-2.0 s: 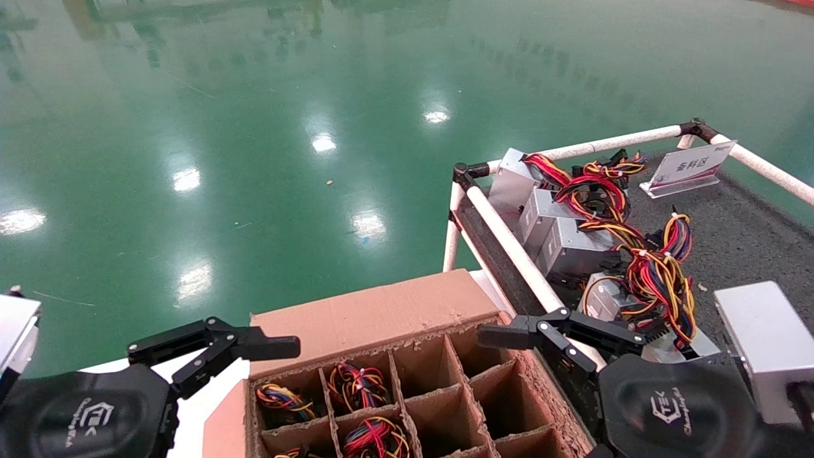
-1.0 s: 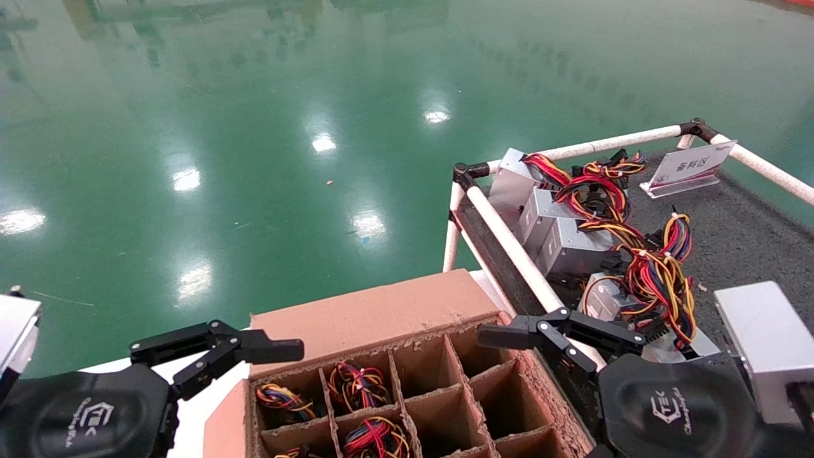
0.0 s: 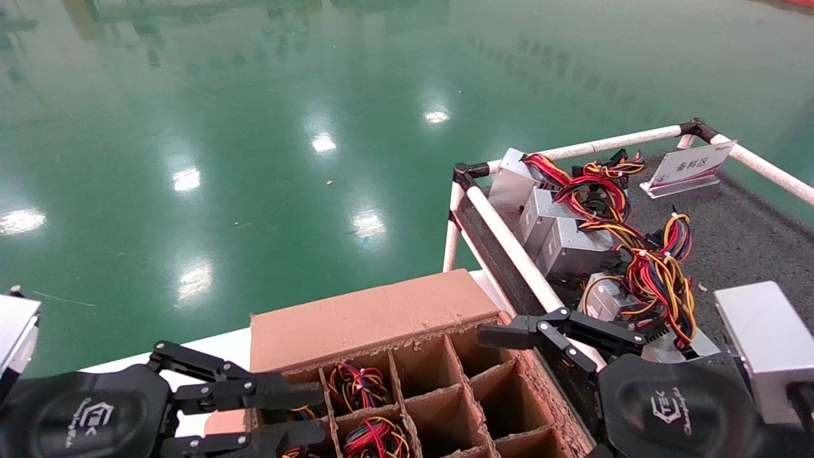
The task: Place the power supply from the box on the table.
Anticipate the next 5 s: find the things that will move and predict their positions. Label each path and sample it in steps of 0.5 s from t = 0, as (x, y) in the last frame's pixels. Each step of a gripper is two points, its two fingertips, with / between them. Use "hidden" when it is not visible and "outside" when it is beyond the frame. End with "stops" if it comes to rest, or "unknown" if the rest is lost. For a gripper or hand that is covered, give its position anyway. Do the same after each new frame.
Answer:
robot's left gripper: (251, 439)/(255, 397) (255, 422)/(256, 412) (255, 421)/(256, 412) (252, 436)/(255, 399) outside/(248, 376) outside/(239, 363) outside/(236, 361) stops
robot's right gripper: outside/(477, 369) outside/(477, 369) outside/(478, 368) (551, 409)/(562, 328) (524, 434)/(539, 361) outside/(448, 391) outside/(395, 400) (348, 442)/(375, 382) (343, 431)/(366, 382) (349, 420)/(362, 395) (346, 396)/(350, 389)

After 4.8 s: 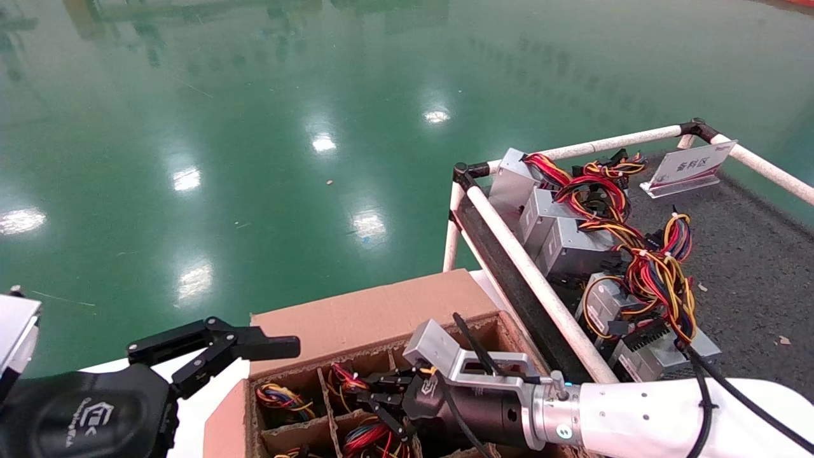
grey power supply with coloured cables: (361, 397) (363, 381) (393, 334) (533, 168) (680, 73) (748, 118) (752, 164) (747, 179) (712, 213) (670, 221) (637, 225)
robot's right gripper: (348, 409)/(355, 397) (344, 370)/(346, 365) (364, 272)/(367, 269) (488, 57)/(491, 56) outside outside outside outside (754, 120)/(758, 120) (682, 154)/(685, 153) (649, 177)/(652, 176)

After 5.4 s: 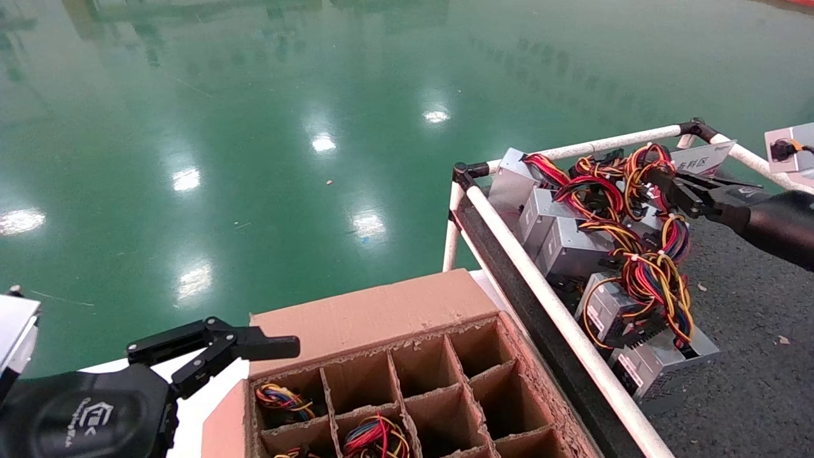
robot's right gripper: (645, 185)/(649, 184) (646, 178)/(658, 174) (651, 156)/(681, 147) (659, 167)/(702, 153) (669, 170)/(714, 154) (647, 161)/(689, 140) (602, 187)/(638, 156) (550, 247)/(576, 201) (498, 371)/(512, 290) outside/(471, 391) outside/(474, 382)

